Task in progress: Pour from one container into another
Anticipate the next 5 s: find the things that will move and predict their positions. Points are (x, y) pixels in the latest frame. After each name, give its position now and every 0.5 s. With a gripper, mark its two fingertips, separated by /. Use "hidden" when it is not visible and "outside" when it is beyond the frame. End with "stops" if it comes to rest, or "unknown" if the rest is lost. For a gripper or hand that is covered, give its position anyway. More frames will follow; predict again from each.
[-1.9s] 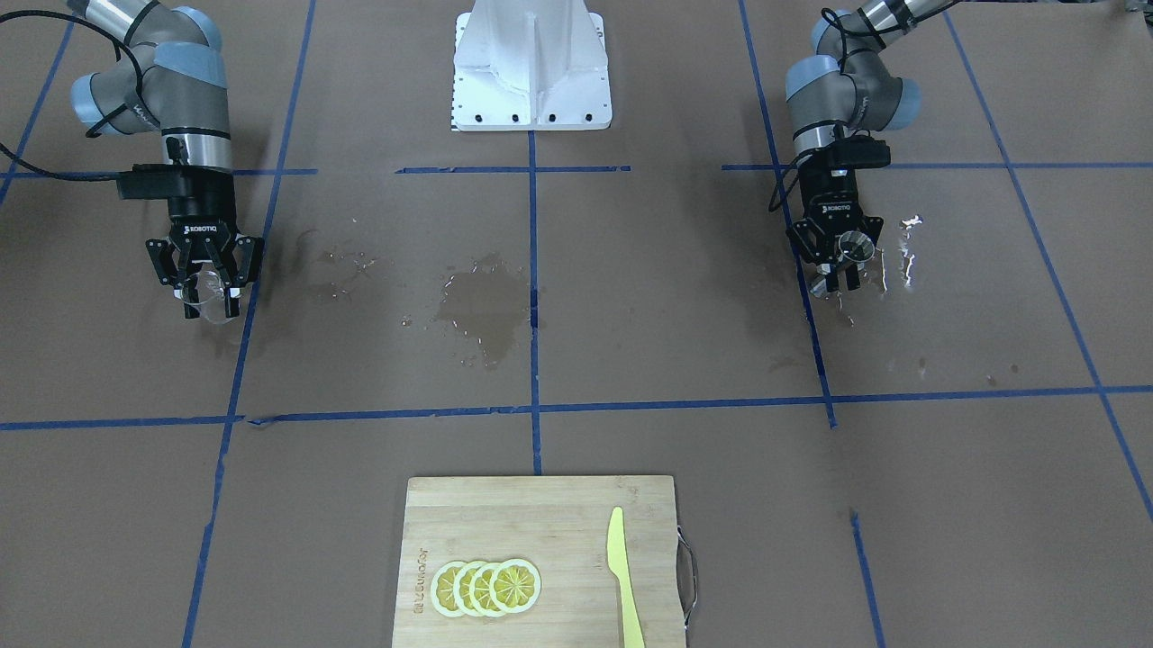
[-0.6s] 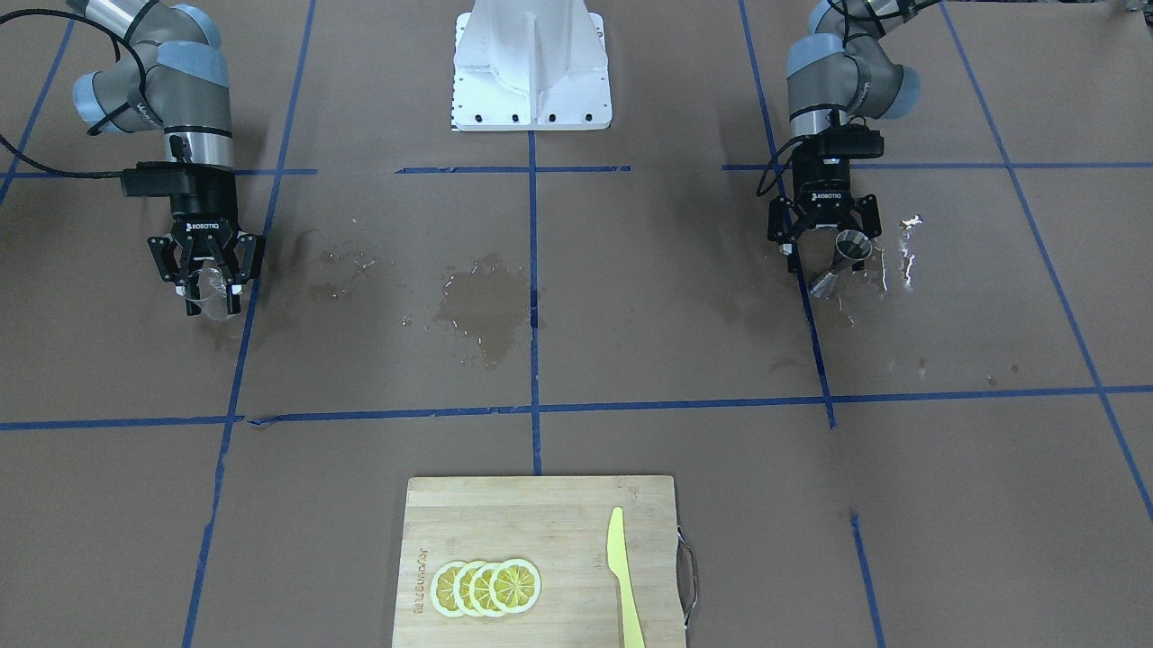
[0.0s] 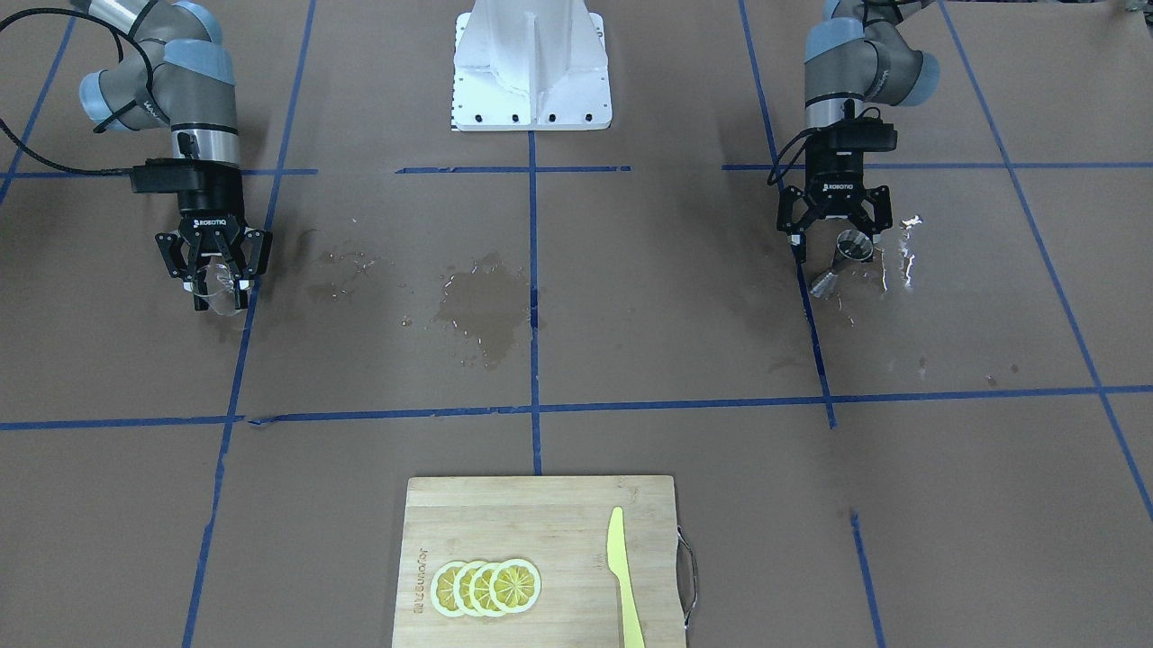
robot's left gripper: (865, 263)/(804, 263) (873, 252)/(811, 251) (874, 242)/(812, 239) (873, 231)/(810, 225) (870, 229)/(808, 222) (872, 225)/(811, 215) (870, 214)/(809, 202) (873, 202)/(810, 187) (884, 200)/(820, 184) (903, 192)/(836, 175) (936, 187)/(866, 168)
robot's right gripper: (244, 309)/(210, 310) (248, 306)/(214, 307) (246, 307)/(212, 308) (253, 304)/(204, 306) (260, 300)/(198, 301) (253, 298)/(189, 299) (249, 286)/(185, 288) (260, 261)/(197, 266) (274, 210)/(211, 221) (274, 191)/(211, 202) (273, 177)/(210, 189)

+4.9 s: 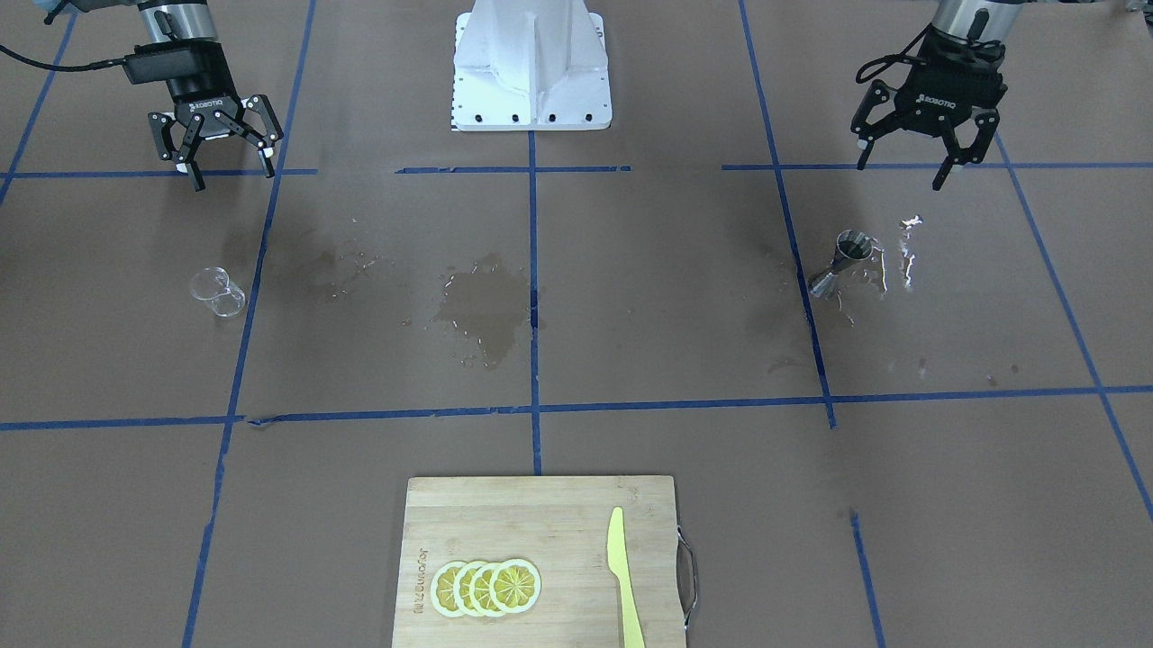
robot's left gripper: (930, 187)/(861, 169) (931, 188)/(860, 169) (964, 189)/(885, 169) (1014, 191)/(927, 170) (1091, 221)/(999, 195) outside/(1091, 231) outside outside outside outside outside
robot's right gripper: (275, 180)/(212, 192) (261, 177)/(196, 186) (221, 170)/(151, 177) (171, 164)/(97, 173) (92, 150)/(11, 165) outside outside outside outside outside outside

